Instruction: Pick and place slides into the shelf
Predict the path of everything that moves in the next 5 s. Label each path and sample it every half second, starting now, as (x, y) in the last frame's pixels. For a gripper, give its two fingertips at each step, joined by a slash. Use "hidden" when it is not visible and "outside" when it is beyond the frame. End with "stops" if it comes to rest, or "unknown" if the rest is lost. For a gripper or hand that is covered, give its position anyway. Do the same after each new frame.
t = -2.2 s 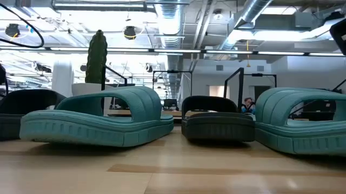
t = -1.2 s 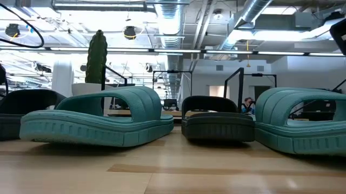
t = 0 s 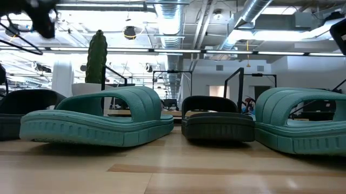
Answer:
robot's left gripper: outside (72, 43)/(75, 29) (75, 25)/(73, 8) outside outside outside outside outside outside outside outside

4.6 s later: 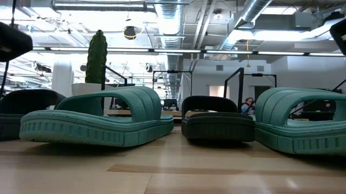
black slide sandal: (23, 114) (24, 114) (25, 113) (25, 113) (24, 113) (23, 113) (27, 94) (30, 76) (63, 52) (124, 42) (144, 54)
robot's left gripper: outside outside outside outside outside outside outside outside (18, 1)/(18, 1) (112, 31)/(112, 31) (140, 49)/(140, 49)

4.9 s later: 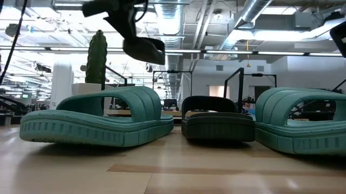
black slide sandal: (144, 51) (145, 69) (137, 81) (136, 90) (132, 95) (130, 97) (128, 98) (127, 98) (126, 98) (125, 98) (123, 98)
robot's left gripper: (135, 46)/(135, 46) (138, 64)/(138, 64) (128, 78)/(128, 78) (135, 81)/(135, 81) (124, 98)/(124, 98) (121, 100)/(121, 100) (121, 99)/(121, 100) (119, 101)/(119, 102) (119, 101)/(118, 102) (117, 101)/(116, 102) (116, 99)/(113, 103)

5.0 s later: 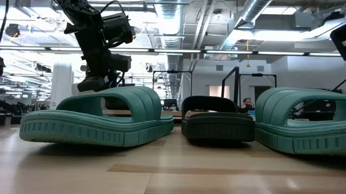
robot's left gripper: (116, 99)/(113, 103) (117, 98)/(111, 105) (112, 96)/(104, 104) (125, 70)/(120, 80) (127, 45)/(123, 38) outside outside (228, 24)/outside (230, 48)/(235, 29) (231, 92)/(238, 83) (217, 131)/(218, 137)

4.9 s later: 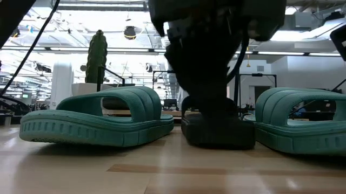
black slide sandal: (217, 123) (217, 123) (217, 123) (217, 123) (217, 123) (199, 111) (186, 88) (183, 55) (184, 33) (171, 27) (162, 46)
robot's left gripper: (218, 129)/(220, 134) (219, 142)/(222, 155) (217, 156)/(222, 174) (221, 163)/(221, 164) (215, 146)/(215, 146) (188, 120)/(188, 120) (181, 90)/(181, 90) (169, 63)/(169, 64) (181, 28)/(181, 28) (159, 19)/(159, 19) (156, 43)/(156, 43)

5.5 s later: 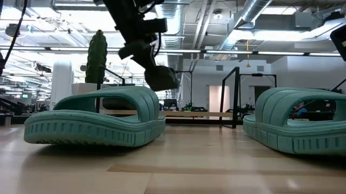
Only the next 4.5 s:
black slide sandal: (162, 78) (155, 82) (151, 91) (150, 94) (149, 95) (147, 98) (146, 99) stops
robot's left gripper: (157, 74)/(156, 74) (152, 80)/(152, 80) (146, 93)/(146, 93) (149, 92)/(149, 92) (146, 94)/(146, 94) (142, 97)/(142, 97) (139, 98)/(139, 98) stops

